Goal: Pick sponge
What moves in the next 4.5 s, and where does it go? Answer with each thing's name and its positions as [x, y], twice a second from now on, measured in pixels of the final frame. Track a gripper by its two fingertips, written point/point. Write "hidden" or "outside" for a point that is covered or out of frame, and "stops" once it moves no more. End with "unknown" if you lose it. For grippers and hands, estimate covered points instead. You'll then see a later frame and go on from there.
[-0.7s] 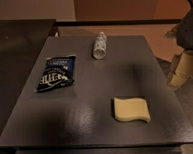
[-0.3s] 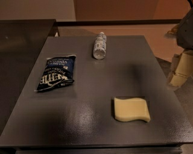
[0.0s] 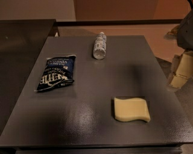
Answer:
yellow sponge: [131, 109] [131, 109] [131, 109] [131, 109] [131, 109] [131, 109] [131, 109] [131, 107] [132, 100] [132, 94]
robot gripper: [165, 37]/[171, 90] [162, 45]/[171, 100] [156, 56]/[164, 112] [148, 67]/[155, 123] [142, 73]/[148, 128] [138, 78]/[145, 133] [135, 85]/[140, 129] [132, 93]/[135, 119] [132, 89]/[134, 109] [133, 83]/[134, 103]

